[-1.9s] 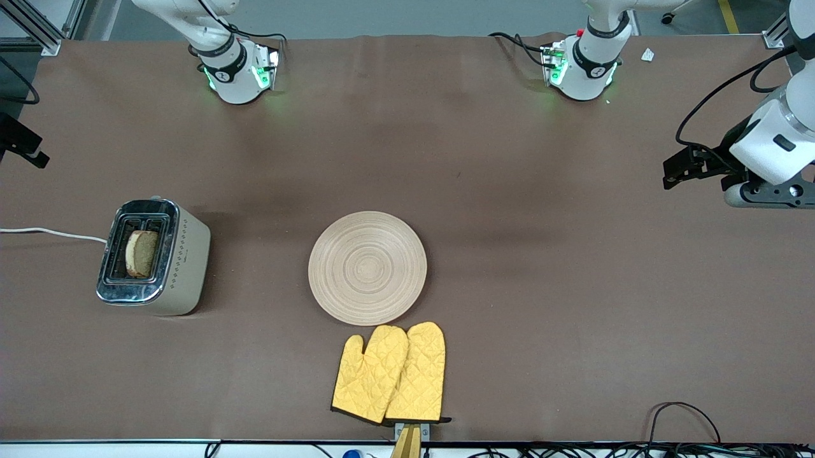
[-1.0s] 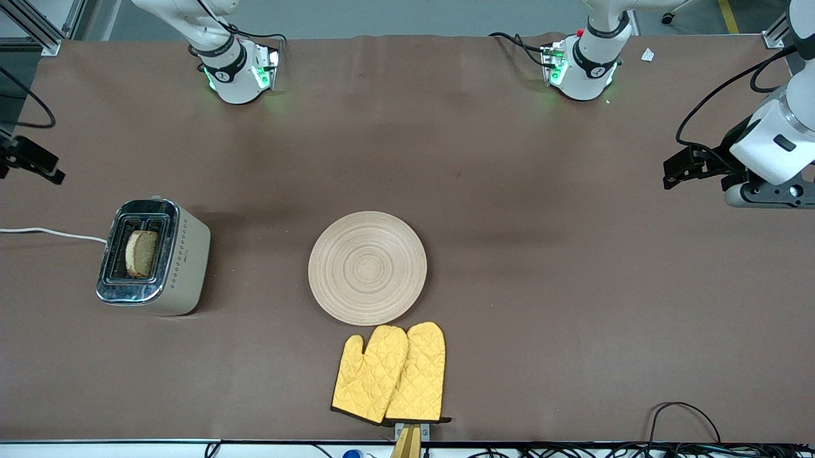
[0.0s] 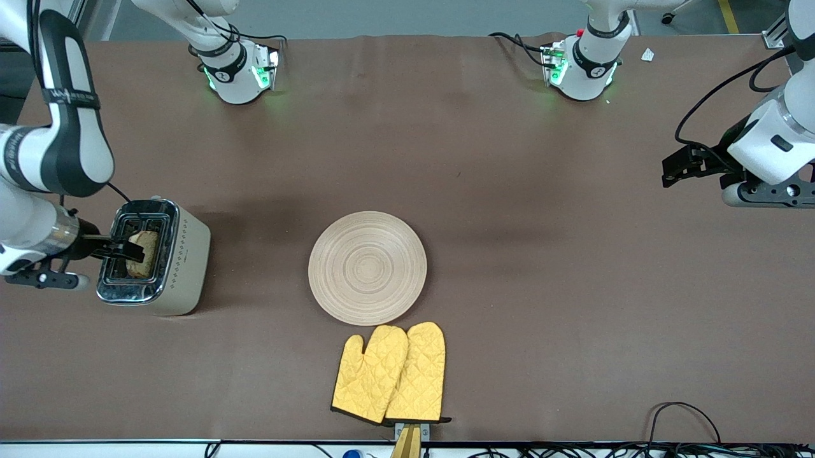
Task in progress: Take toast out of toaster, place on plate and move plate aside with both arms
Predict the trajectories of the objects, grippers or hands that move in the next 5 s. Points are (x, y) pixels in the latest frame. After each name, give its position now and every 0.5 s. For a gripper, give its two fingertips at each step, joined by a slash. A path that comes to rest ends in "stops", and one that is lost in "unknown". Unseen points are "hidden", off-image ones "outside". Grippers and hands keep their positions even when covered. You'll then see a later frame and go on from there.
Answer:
slice of toast: (141, 253) (141, 253) (151, 251) (209, 248) (274, 257) (320, 266) (343, 270) (359, 280) stops
robot's right gripper: (100, 255)/(137, 258) (124, 258)/(135, 259) (114, 251)/(117, 251) (163, 236)/(166, 236) (272, 259)/(275, 260) (318, 263)/(320, 264) (341, 267)/(353, 273) (325, 270)/(361, 285) (204, 276)/(248, 287) (76, 242)/(126, 247) (33, 206)/(86, 209)

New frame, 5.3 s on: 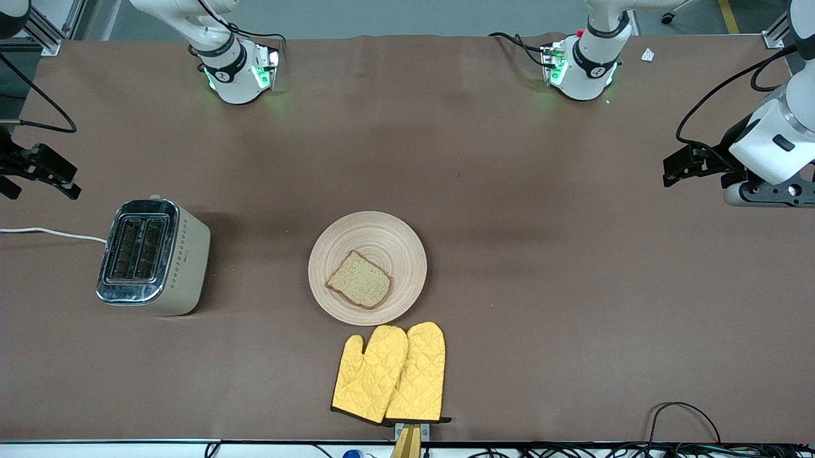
robot's left gripper: (667, 182)/(720, 184) (667, 182)/(720, 184) (667, 182)/(720, 184) (632, 165)/(679, 171) (534, 194)/(570, 203) (456, 228)/(488, 234) (425, 259)/(455, 261) (407, 263)/(436, 264) (402, 268)/(429, 268) (401, 268)/(416, 268) (399, 268)/(406, 268)
robot's right gripper: (14, 193)/(71, 194) outside/(55, 192) stops

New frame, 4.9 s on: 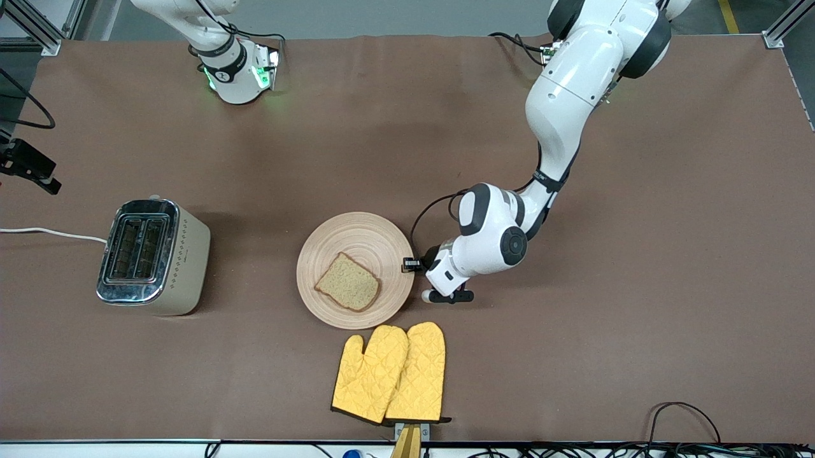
slice of toast: (348, 282) (348, 283) (373, 281) (414, 276) (463, 267) (520, 253) (562, 240) (574, 242) (588, 257) stops
round wooden plate: (355, 270) (355, 271) (382, 269) (425, 265) (475, 255) (532, 241) (575, 230) (586, 232) (599, 247) stops
robot's left gripper: (401, 268)/(408, 269) (398, 268)/(404, 268) (417, 268)/(420, 268) (473, 269)/(475, 269) (524, 264)/(526, 265) (583, 248)/(584, 249) (633, 235)/(633, 236) (635, 237)/(635, 239) (650, 253)/(650, 254) stops

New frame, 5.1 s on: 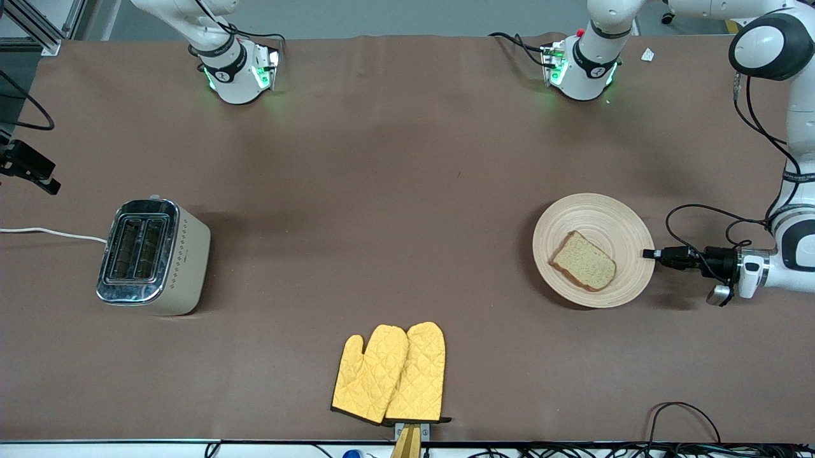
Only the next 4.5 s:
robot's left gripper: (643, 254)/(643, 255) (639, 253)/(639, 254) (641, 251)/(640, 255) (654, 250)/(655, 260) (680, 257)/(692, 270) (721, 257)/(749, 277) (728, 250)/(770, 271) (680, 237)/(728, 254) (667, 211)/(721, 222) (674, 189)/(729, 196)
robot's right gripper: outside/(50, 189) outside/(50, 189) outside/(50, 189) outside/(51, 188) outside/(55, 185) outside/(54, 185) outside/(46, 183) outside/(34, 181) outside/(50, 190) outside/(52, 193)

